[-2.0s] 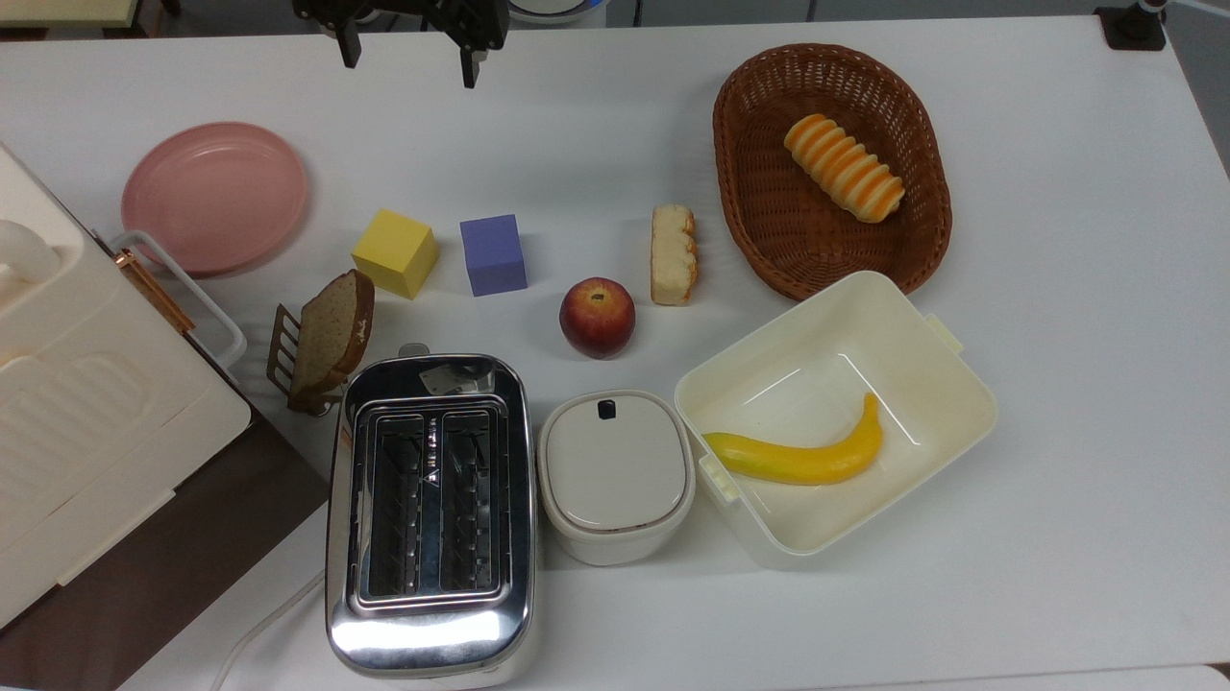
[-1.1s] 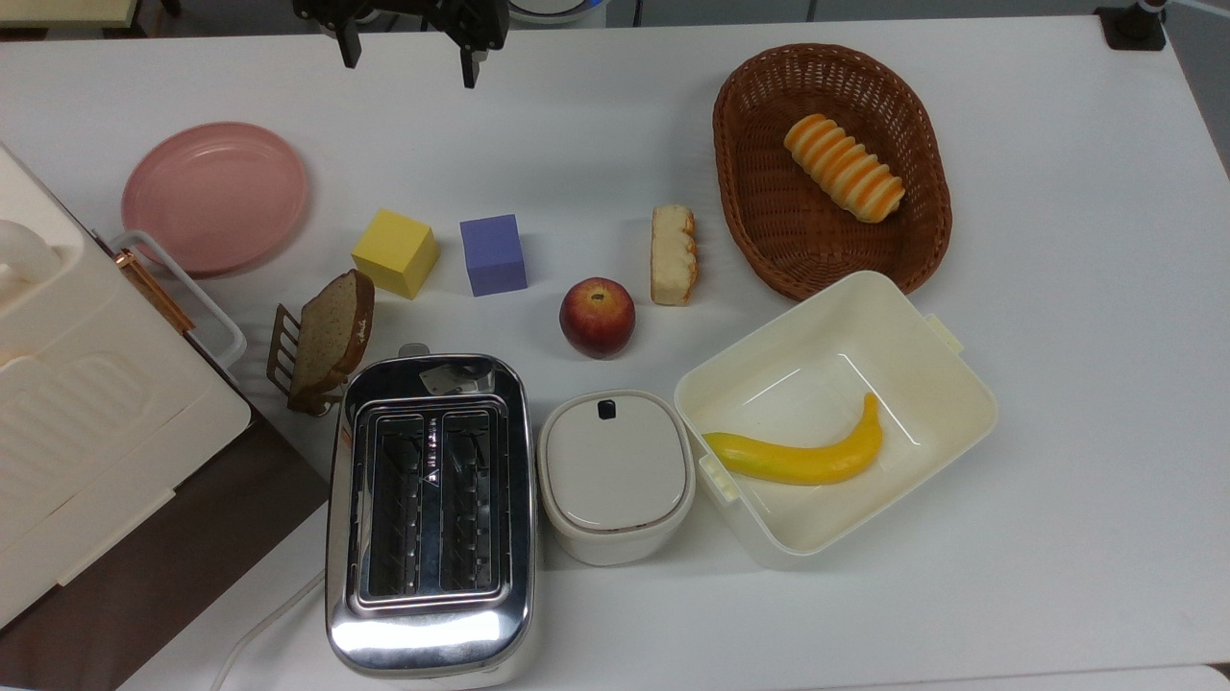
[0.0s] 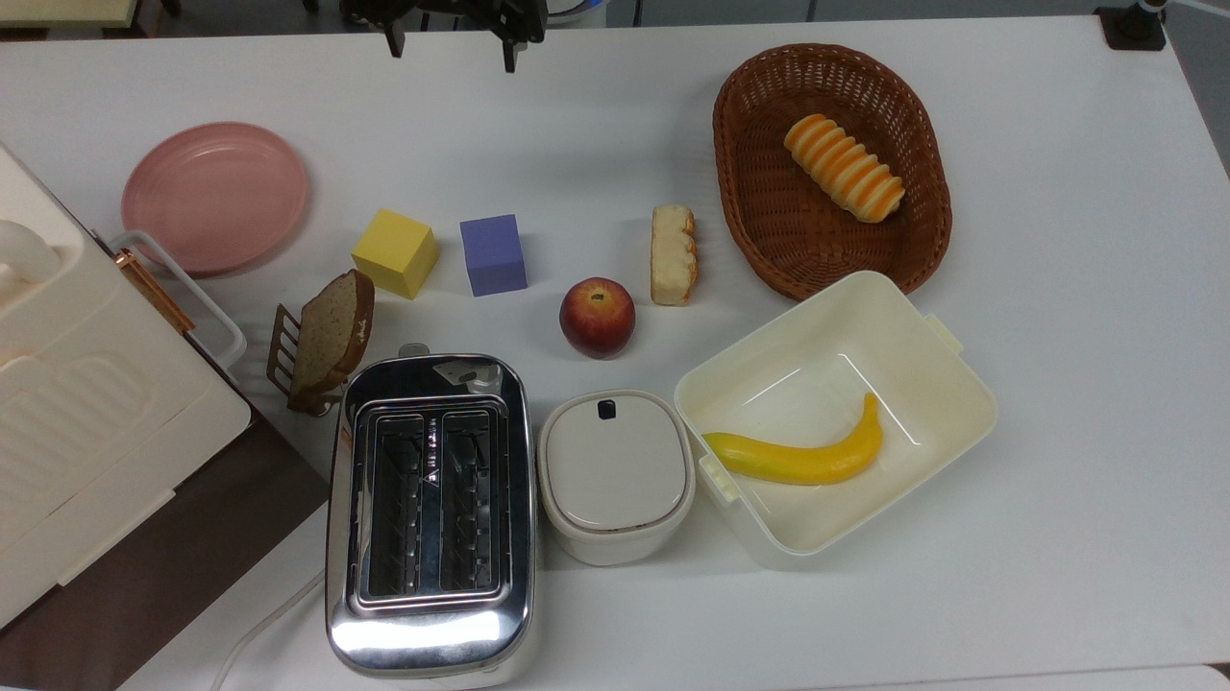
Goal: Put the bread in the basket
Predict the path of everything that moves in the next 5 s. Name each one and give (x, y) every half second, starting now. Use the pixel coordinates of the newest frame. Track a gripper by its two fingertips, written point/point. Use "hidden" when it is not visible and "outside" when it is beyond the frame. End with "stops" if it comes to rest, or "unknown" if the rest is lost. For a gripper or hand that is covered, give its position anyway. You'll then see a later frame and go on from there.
gripper: (401, 51)/(504, 66) (556, 80)/(655, 74) (722, 62)/(802, 37) (765, 50)/(829, 18) (662, 80)/(743, 67) (610, 138)/(694, 162) (628, 178)/(708, 208) (619, 213)/(696, 242) (612, 224)/(688, 252) (610, 231)/(685, 259) (632, 249)/(658, 258)

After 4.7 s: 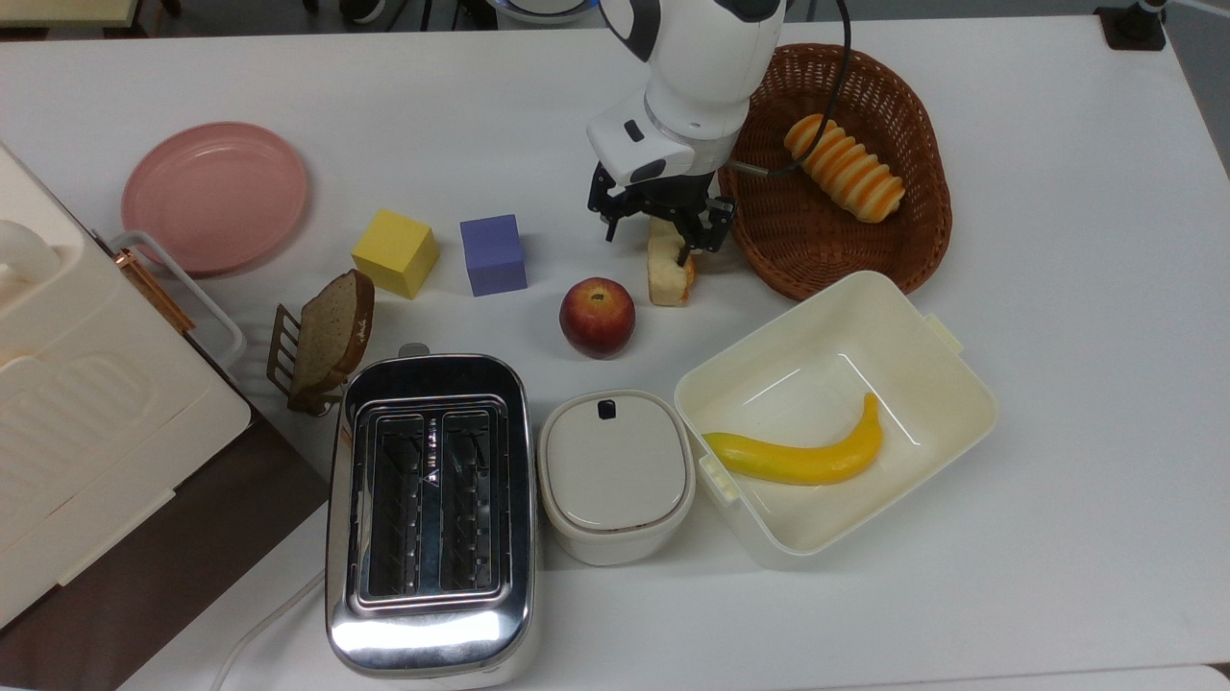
pale bread roll with golden top: (671, 255) (652, 253) (655, 252) (661, 241) (672, 228) (764, 186) (793, 182) (807, 172) (844, 223) (854, 253) (855, 257)
gripper: (612, 235)/(680, 260) (640, 253)/(647, 256) (639, 254)/(647, 257) (638, 256)/(644, 258) (654, 230)/(660, 232) (769, 175)/(775, 176) (773, 167)/(806, 171) (718, 156)/(806, 172) (536, 58)/(633, 102) outside/(495, 33) outside/(462, 23)

